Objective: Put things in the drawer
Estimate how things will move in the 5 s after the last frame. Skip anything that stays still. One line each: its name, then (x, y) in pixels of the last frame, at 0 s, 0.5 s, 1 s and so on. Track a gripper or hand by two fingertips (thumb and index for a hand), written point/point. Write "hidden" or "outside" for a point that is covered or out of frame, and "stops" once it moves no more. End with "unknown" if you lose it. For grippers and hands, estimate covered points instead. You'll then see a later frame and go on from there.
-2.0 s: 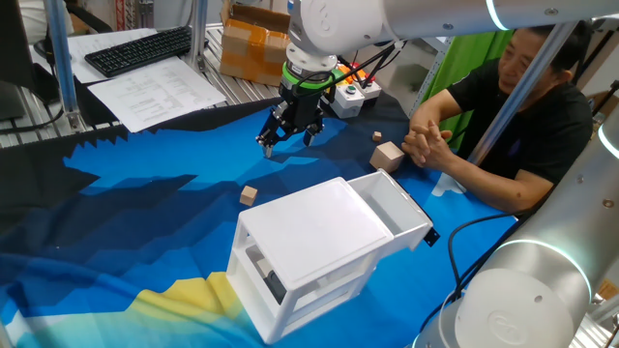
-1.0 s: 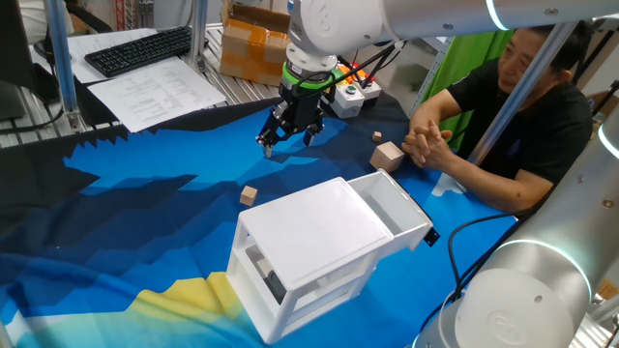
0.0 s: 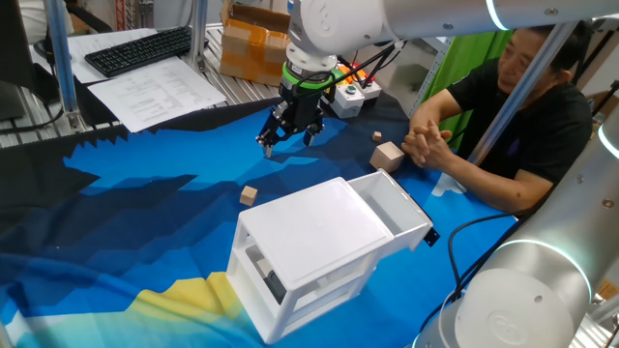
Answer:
gripper: (266, 156)/(304, 145) (266, 158)/(304, 149) (272, 165)/(291, 163) (271, 171)/(279, 170) (250, 172)/(271, 170) (244, 183)/(267, 180) (241, 190)/(263, 187) (238, 191)/(260, 187) (238, 191)/(253, 189) (234, 191)/(257, 187) (236, 192)/(259, 187)

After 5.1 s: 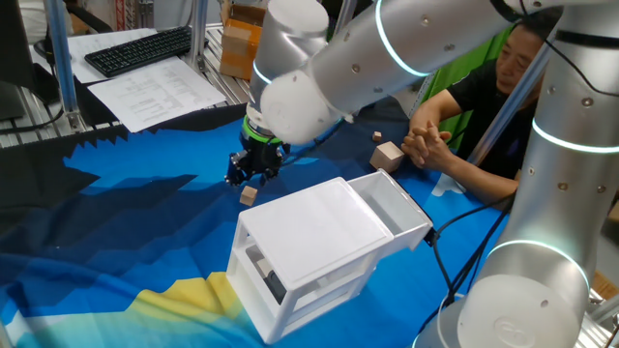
medium wooden cube: (249, 196) (249, 196) (249, 196) (252, 191) (261, 179) (289, 165) (323, 148) (327, 133) (324, 143) (317, 147) (319, 146)
white plastic drawer cabinet: (305, 255) (305, 255) (305, 255) (305, 255) (305, 255) (305, 255) (305, 255) (305, 255) (304, 254) (303, 246) (289, 225)
translucent white drawer: (367, 222) (367, 222) (367, 222) (367, 222) (367, 222) (367, 222) (367, 222) (367, 222) (363, 216) (356, 205) (320, 176)
human hand on the left: (431, 124)/(427, 136) (431, 124)/(427, 136) (431, 124)/(427, 136) (431, 124)/(426, 136) (431, 125)/(426, 136) (434, 142)/(423, 154) (436, 163)/(426, 172) (436, 163)/(426, 173) (436, 163)/(425, 173) (434, 162)/(425, 171) (431, 155)/(422, 165)
human hand on the right: (430, 122)/(410, 132) (430, 122)/(410, 132) (430, 122)/(410, 132) (430, 122)/(410, 132) (430, 123)/(408, 131) (419, 144)/(407, 150) (417, 192)/(409, 192) (415, 197)/(416, 205) (409, 188)/(411, 196) (399, 172)/(402, 181) (351, 127)/(352, 134)
gripper: (236, 192)/(259, 187) (234, 197)/(257, 191) (237, 201)/(259, 195) (240, 200)/(256, 195) (251, 187)/(265, 184) (283, 170)/(297, 166) (318, 150)/(331, 147) (320, 139)/(334, 136) (317, 148)/(331, 144) (310, 152)/(325, 148) (311, 151)/(326, 147)

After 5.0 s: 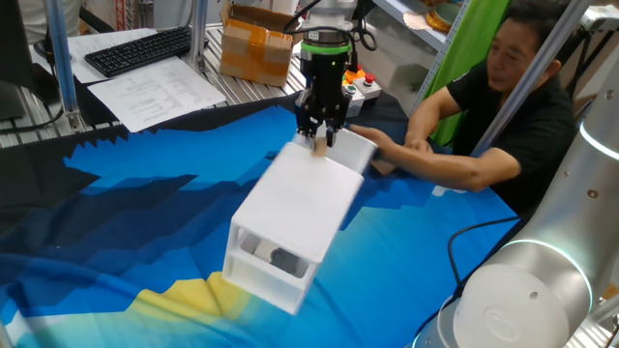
medium wooden cube: (319, 146) (318, 134) (309, 133) (294, 133) (287, 128) (273, 130) hidden hidden hidden hidden hidden
white plastic drawer cabinet: (289, 225) (279, 224) (272, 218) (258, 222) stops
translucent white drawer: (320, 176) (298, 169) (279, 163) (252, 163) (247, 163) stops
human hand on the left: (431, 155)/(422, 165) (430, 159)/(420, 167) (429, 162)/(419, 170) (428, 160)/(417, 169) (427, 161)/(416, 169) (425, 155)/(410, 163) (423, 150)/(406, 159) stops
human hand on the right: (351, 127)/(352, 134) (352, 128)/(346, 139) (332, 142)/(321, 151) (306, 153)/(298, 160) (329, 152)/(319, 159) (381, 149)/(374, 154) (404, 148)/(399, 153) stops
gripper: (311, 151)/(326, 147) (312, 137)/(327, 135) (300, 139)/(315, 136) (286, 138)/(301, 136) (276, 130)/(292, 130) (257, 135)/(274, 137) (253, 134)/(271, 136) (248, 132)/(270, 136) (247, 132)/(269, 137) (250, 145)/(256, 146) (250, 145)/(256, 147)

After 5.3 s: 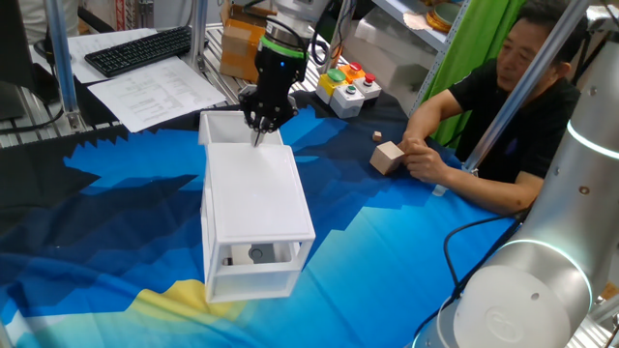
gripper: (250, 145)/(256, 147) (250, 146)/(256, 147) (251, 146)/(256, 147) (253, 146)/(253, 146) (249, 164)/(249, 164) (247, 160)/(247, 160) (258, 151)/(258, 151) stops

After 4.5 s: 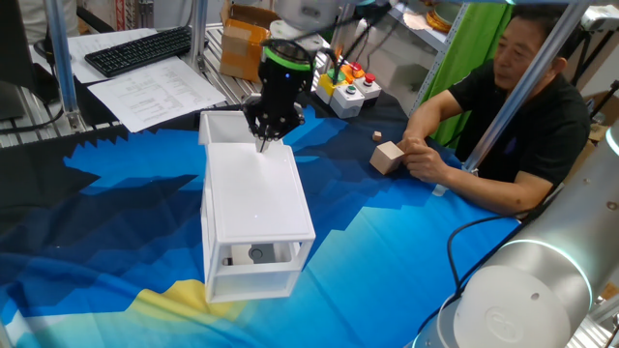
translucent white drawer: (247, 163) (247, 163) (247, 163) (247, 163) (247, 163) (247, 163) (247, 163) (247, 163) (247, 163) (247, 165) (250, 177)
human hand on the left: (420, 148)/(403, 157) (420, 148)/(403, 157) (420, 148)/(403, 157) (420, 148)/(403, 157) (420, 148)/(403, 157) (420, 148)/(403, 157) (420, 148)/(403, 157) (420, 148)/(403, 157) (424, 153)/(408, 161) (426, 162)/(414, 170) (425, 170)/(416, 176)
human hand on the right: (405, 145)/(399, 155) (405, 145)/(399, 155) (405, 145)/(399, 155) (405, 145)/(399, 155) (405, 145)/(399, 155) (405, 145)/(399, 155) (405, 145)/(399, 155) (405, 145)/(399, 155) (397, 154)/(386, 166) (356, 187)/(344, 200) (320, 217)/(309, 229)
gripper: (258, 152)/(258, 152) (258, 151)/(258, 151) (258, 151)/(258, 151) (258, 151)/(258, 151) (258, 152)/(258, 152) (245, 136)/(254, 136) (231, 104)/(248, 104) (231, 96)/(248, 96) (232, 103)/(247, 104) (235, 112)/(238, 113) (237, 129)/(237, 129)

